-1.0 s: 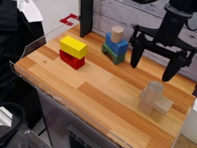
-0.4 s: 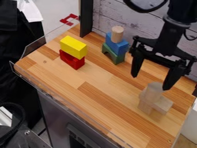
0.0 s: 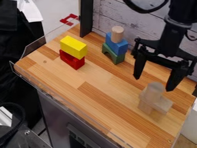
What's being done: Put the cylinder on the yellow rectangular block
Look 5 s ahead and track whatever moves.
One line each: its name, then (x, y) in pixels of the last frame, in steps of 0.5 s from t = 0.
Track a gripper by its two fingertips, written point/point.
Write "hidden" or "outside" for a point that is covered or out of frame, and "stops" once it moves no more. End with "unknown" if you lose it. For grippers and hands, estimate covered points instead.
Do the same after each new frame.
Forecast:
wooden cylinder: (154, 92) (154, 92) (142, 75) (127, 54) (109, 38) (87, 31) (73, 27) (68, 31) (71, 36) (72, 38) (72, 38)
black robot gripper: (136, 78)/(169, 90) (138, 88)/(169, 100) (128, 75)/(155, 83) (116, 56)/(138, 59) (99, 41)/(119, 42) (77, 35)/(96, 34) (64, 31)/(83, 31) (60, 35)/(77, 33) (63, 39)/(79, 37) (65, 39)/(83, 38) (68, 27)/(95, 28)

